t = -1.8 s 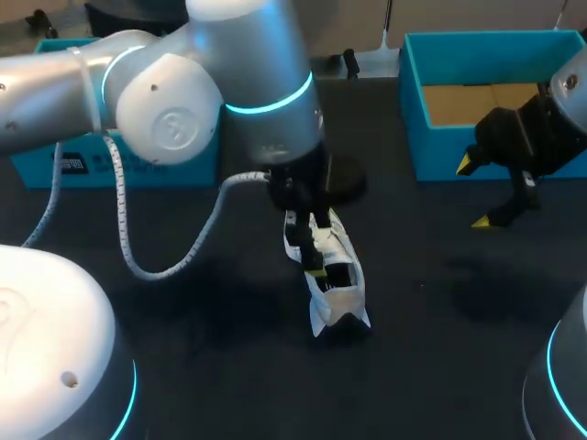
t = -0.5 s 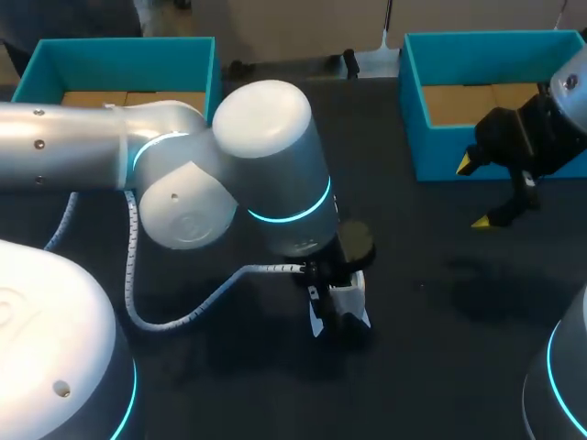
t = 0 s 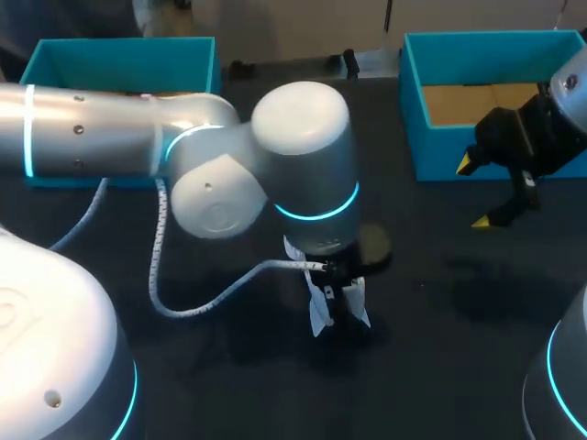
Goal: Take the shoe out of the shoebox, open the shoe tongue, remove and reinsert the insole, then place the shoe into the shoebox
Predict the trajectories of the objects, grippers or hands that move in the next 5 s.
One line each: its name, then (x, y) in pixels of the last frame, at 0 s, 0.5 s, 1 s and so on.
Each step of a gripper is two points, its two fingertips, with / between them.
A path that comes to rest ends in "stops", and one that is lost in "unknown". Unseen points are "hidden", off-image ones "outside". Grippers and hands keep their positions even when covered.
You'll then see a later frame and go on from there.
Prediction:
beige and white sneaker: (325, 268) (316, 266) (308, 265) (308, 242) (310, 213) (312, 189) (311, 182) (292, 168) (231, 115) (131, 88) (66, 60)
robot's left gripper: (332, 285)/(345, 329) (338, 298)/(347, 331) (340, 323)/(342, 328) (342, 322)/(343, 327) (331, 288)/(331, 293) (314, 231)/(312, 235) (309, 219)/(307, 223) (288, 207)/(286, 210) (209, 160)/(206, 163) (99, 123)/(95, 126) (24, 92)/(19, 94)

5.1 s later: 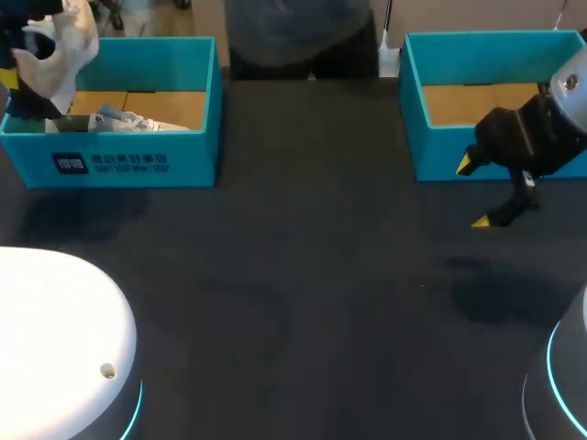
beige and white sneaker: (53, 54) (47, 43) (41, 31) (38, 19) (49, 9) (55, 7) (64, 7) (75, 16) (81, 28) (89, 34) (94, 39)
robot's left gripper: (17, 85)/(13, 87) (14, 82)/(10, 83) (9, 71)/(4, 73) (0, 38)/outside (15, 24)/(11, 26) (12, 20)/(8, 21) outside outside outside (11, 21)/(5, 18) (14, 22)/(8, 19)

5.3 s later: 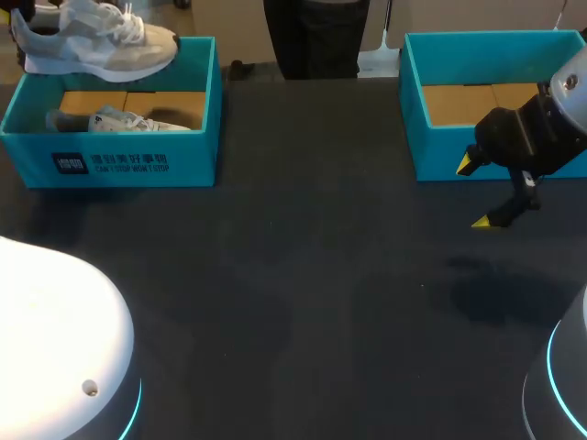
beige and white sneaker: (95, 40) (101, 51) (110, 56) (117, 64) (125, 75) (130, 84) (131, 88) stops
robot's left gripper: (16, 25)/(11, 22) (25, 40)/(19, 37) (35, 40)/(30, 38) (48, 53)/(43, 51) (57, 68)/(53, 66) (66, 77)/(61, 76) (72, 82)/(61, 77) (85, 77)/(49, 64) (79, 61)/(40, 50) (77, 68)/(36, 58) (71, 90)/(28, 80)

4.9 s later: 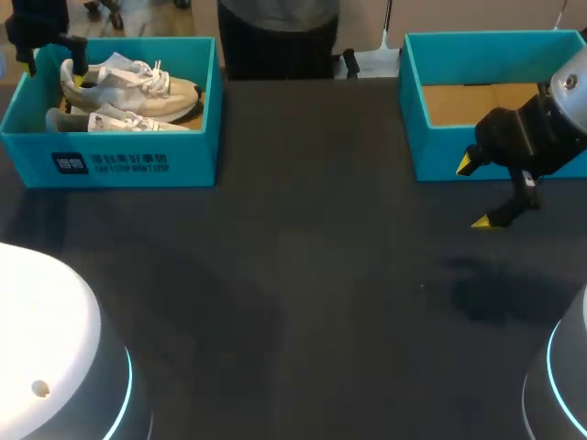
white sneaker with black N logo: (122, 136) (122, 136) (122, 136) (122, 136) (122, 136) (122, 136) (122, 135) (123, 134) (117, 125) (94, 96) (80, 81)
robot's left gripper: (75, 86)/(33, 76) (65, 98)/(21, 88) (61, 104)/(17, 95) (74, 124)/(33, 116) (76, 133)/(38, 125) (78, 141)/(45, 136) (72, 145)/(50, 141) (62, 143)/(54, 142) (52, 135)/(45, 133) (23, 104)/(14, 102) outside

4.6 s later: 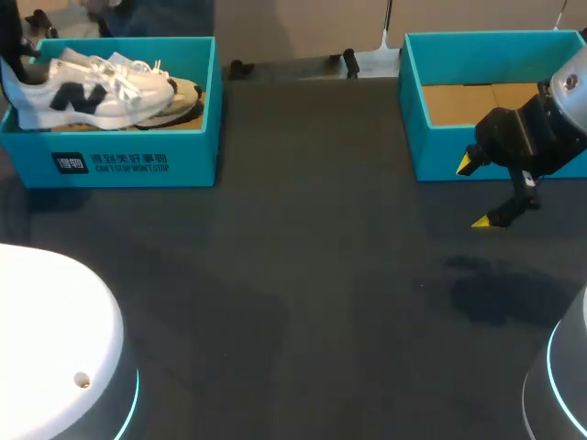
white sneaker with black N logo: (89, 91) (78, 78) (68, 66) (63, 63) (73, 67) (107, 81) (151, 103) (195, 127) (234, 157) (269, 191) (276, 192)
robot's left gripper: (16, 97)/(7, 95) outside outside outside outside (14, 84)/(3, 82) (59, 103)/(49, 100) (109, 132)/(98, 130) (145, 165)/(133, 164) (175, 195)/(164, 192) (177, 194)/(166, 191)

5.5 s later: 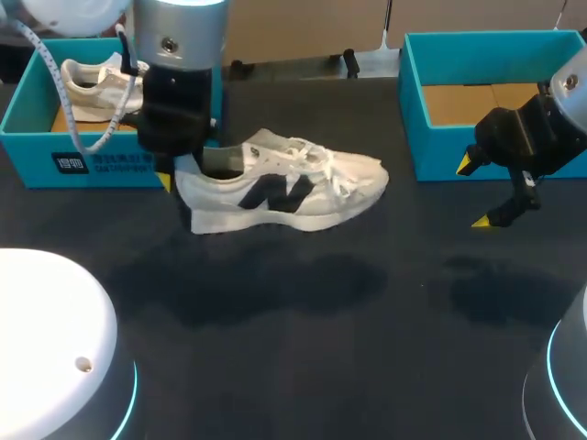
white sneaker with black N logo: (280, 182) (308, 202) (329, 211) (334, 222) (330, 247) (328, 271) (327, 282) stops
robot's left gripper: (184, 191)/(173, 189) (212, 213)/(201, 212) (236, 224)/(224, 224) (239, 227)/(228, 225) (239, 253)/(228, 252) (243, 275)/(234, 274) (244, 288)/(235, 287) (264, 290)/(228, 287) (278, 265)/(227, 270) (263, 236)/(213, 258) (251, 236)/(203, 264)

